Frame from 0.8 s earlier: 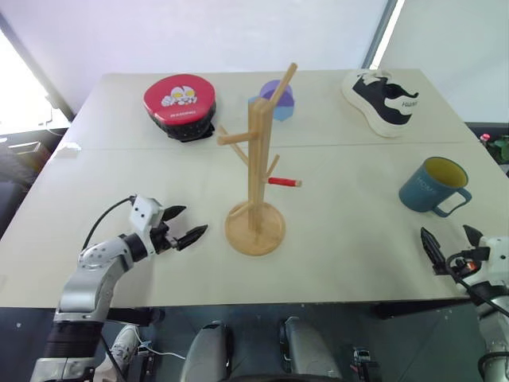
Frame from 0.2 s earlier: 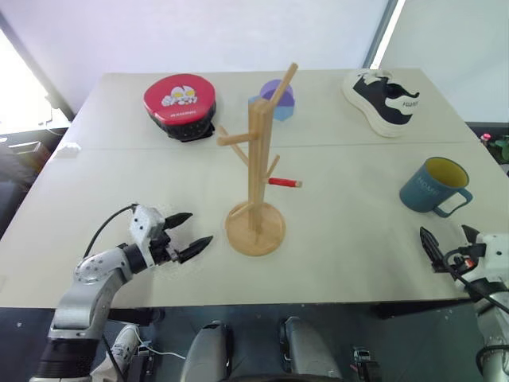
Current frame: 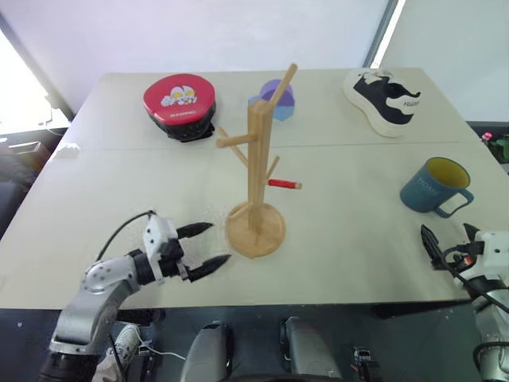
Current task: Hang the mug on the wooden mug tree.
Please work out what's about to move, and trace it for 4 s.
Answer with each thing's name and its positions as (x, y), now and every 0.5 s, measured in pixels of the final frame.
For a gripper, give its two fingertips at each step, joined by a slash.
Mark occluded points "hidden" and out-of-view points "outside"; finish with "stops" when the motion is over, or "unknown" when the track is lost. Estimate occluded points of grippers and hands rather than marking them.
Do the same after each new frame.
teal mug with yellow interior: (434, 186) (434, 186) (434, 186) (383, 207) (332, 228) (305, 219) (291, 212) (283, 211) (287, 205)
left gripper: (213, 224)/(231, 255) (251, 237)/(266, 279) (249, 236)/(265, 277) (235, 228)/(252, 266) (220, 221)/(239, 255) (205, 208)/(222, 240) (204, 201)/(220, 236) (203, 196)/(220, 233) (191, 192)/(212, 222)
right gripper: (422, 224)/(464, 223) (434, 213)/(457, 219) (439, 205)/(445, 204) (396, 207)/(401, 205) (352, 209)/(357, 205) (325, 191)/(330, 184) (309, 180)/(313, 172) (302, 181)/(309, 169) (322, 188)/(340, 157)

